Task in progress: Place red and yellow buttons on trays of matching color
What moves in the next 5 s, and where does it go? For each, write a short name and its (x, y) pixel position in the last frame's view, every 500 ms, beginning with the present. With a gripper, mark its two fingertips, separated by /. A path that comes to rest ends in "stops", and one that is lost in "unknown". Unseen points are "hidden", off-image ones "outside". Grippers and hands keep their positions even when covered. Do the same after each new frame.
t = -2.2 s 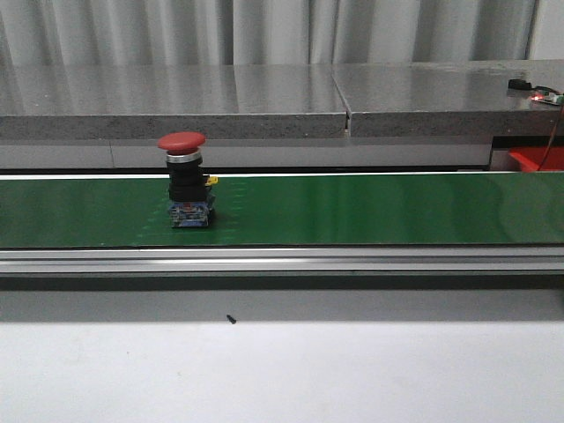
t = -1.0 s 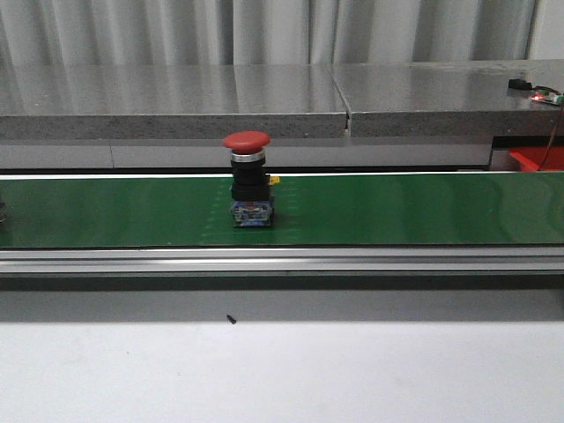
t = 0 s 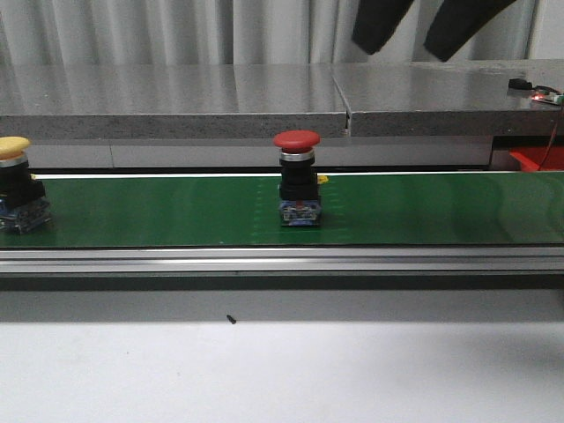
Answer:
red mushroom push button: (299, 179) (324, 178) (350, 177) hidden hidden hidden hidden hidden hidden hidden hidden
yellow mushroom push button: (18, 186) (42, 186) (66, 185) (94, 185) (122, 184) (148, 184) (174, 184) (200, 183) (228, 183) (255, 183) (284, 182)
robot's right gripper: (383, 39)/(440, 46) (318, 137)/(370, 136) (326, 143)/(356, 140) (392, 71)/(422, 71) outside outside outside outside outside outside outside

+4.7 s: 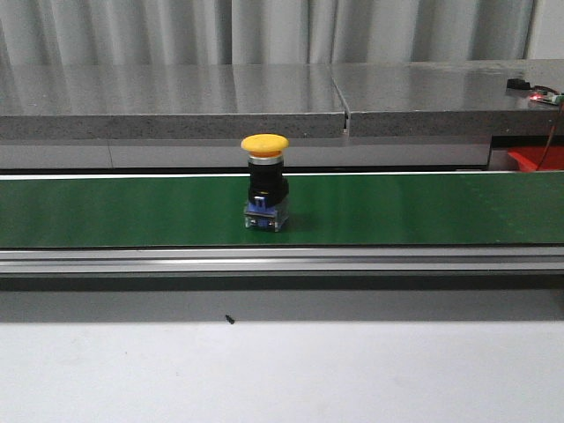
yellow mushroom push button: (266, 182) (296, 182) (326, 182) (355, 181) (383, 181) (411, 181) (418, 159) (540, 78) hidden hidden hidden
robot's right gripper: outside outside outside (495, 102)/(541, 115) (421, 139)/(457, 154) (391, 160)/(421, 162) (397, 138)/(419, 141) (519, 44)/(546, 49) outside outside outside

